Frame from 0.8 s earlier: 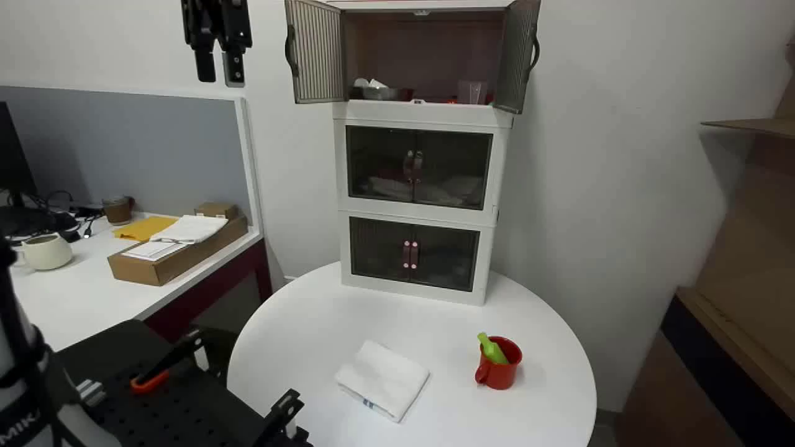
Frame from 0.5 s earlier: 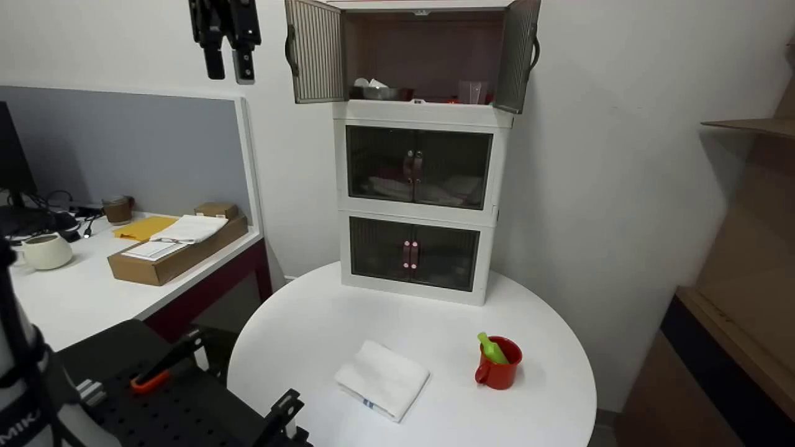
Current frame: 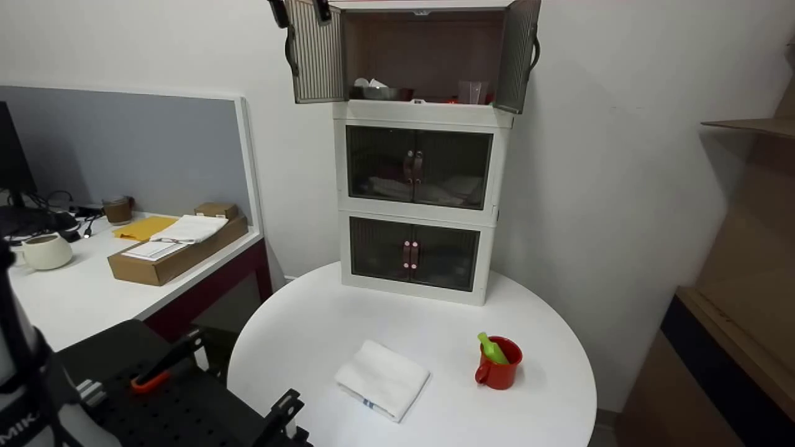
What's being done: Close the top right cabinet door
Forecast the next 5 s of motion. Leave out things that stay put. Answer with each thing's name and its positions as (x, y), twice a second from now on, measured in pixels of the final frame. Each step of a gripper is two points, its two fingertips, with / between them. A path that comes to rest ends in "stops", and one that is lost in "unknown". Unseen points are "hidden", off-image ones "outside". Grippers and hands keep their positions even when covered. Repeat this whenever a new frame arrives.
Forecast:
dark translucent cabinet door: (517, 55) (517, 55) (517, 55) (517, 55) (517, 55) (503, 55) (478, 55) (472, 55) (466, 56) stops
black robot gripper: (283, 26)/(324, 24) outside outside outside (498, 14)/(553, 3) (463, 17)/(514, 16) (432, 26)/(479, 29) (426, 30)/(470, 31) (419, 34)/(461, 34) (415, 38)/(456, 37) (417, 43)/(460, 41)

